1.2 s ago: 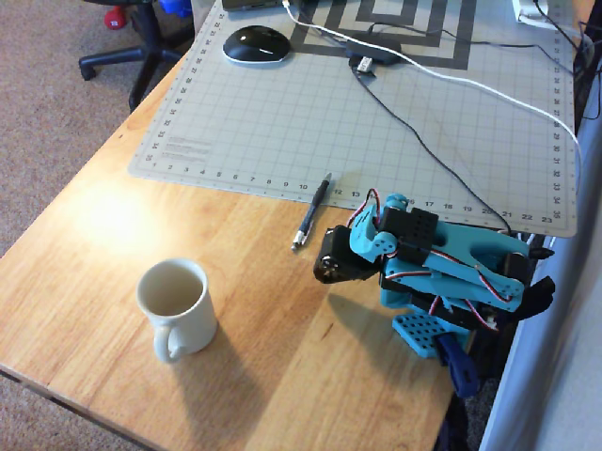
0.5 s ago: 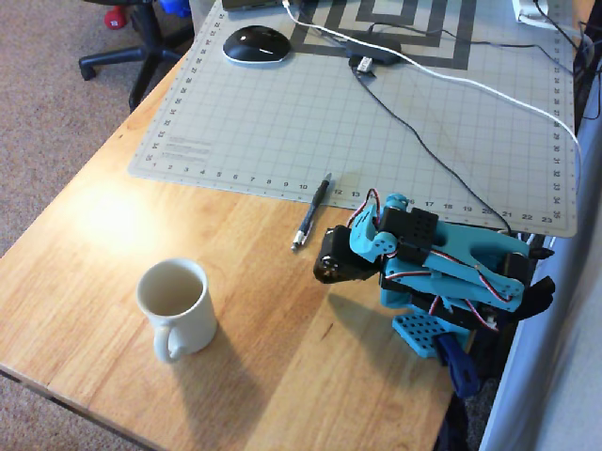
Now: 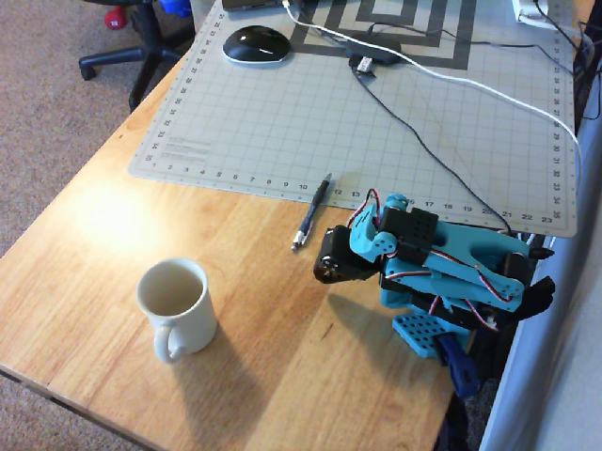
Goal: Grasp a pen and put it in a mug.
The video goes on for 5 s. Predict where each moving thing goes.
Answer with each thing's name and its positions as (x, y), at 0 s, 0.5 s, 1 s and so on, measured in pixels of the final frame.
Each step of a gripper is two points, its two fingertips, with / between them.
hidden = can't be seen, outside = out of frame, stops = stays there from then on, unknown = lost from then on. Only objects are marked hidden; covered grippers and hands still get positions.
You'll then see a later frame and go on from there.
dark blue pen: (311, 212) (311, 212) (311, 212) (311, 212) (311, 212) (314, 213) (320, 215) (325, 219) (251, 174) (157, 155) (143, 225)
gripper: (321, 279)/(320, 279) (318, 269)/(316, 269) (312, 235)/(295, 239) (319, 182)/(301, 181) (317, 189)/(301, 182) (329, 208)/(314, 202) (333, 215)/(319, 209) (327, 216)/(323, 215) (253, 170)/(249, 167) (159, 163)/(160, 158) (143, 230)/(144, 225)

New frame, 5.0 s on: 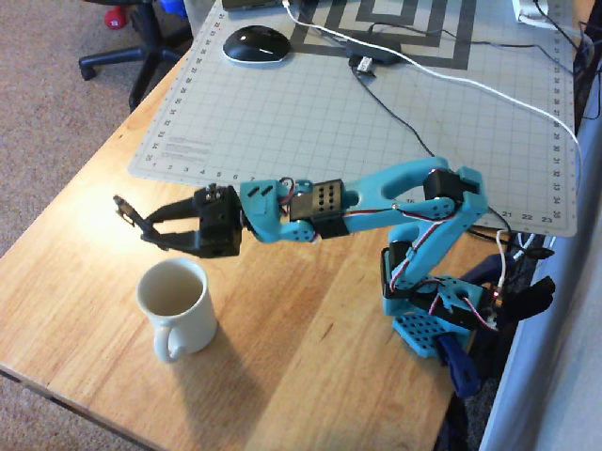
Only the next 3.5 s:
dark blue pen: (143, 225) (168, 277) (172, 297) (175, 308) stops
gripper: (143, 230)/(144, 225) (171, 285)/(171, 279) (169, 285)/(168, 263) (219, 264)/(212, 251) (292, 259)/(292, 259) (311, 278)/(311, 278) (321, 287)/(321, 287) (321, 287)/(321, 287)

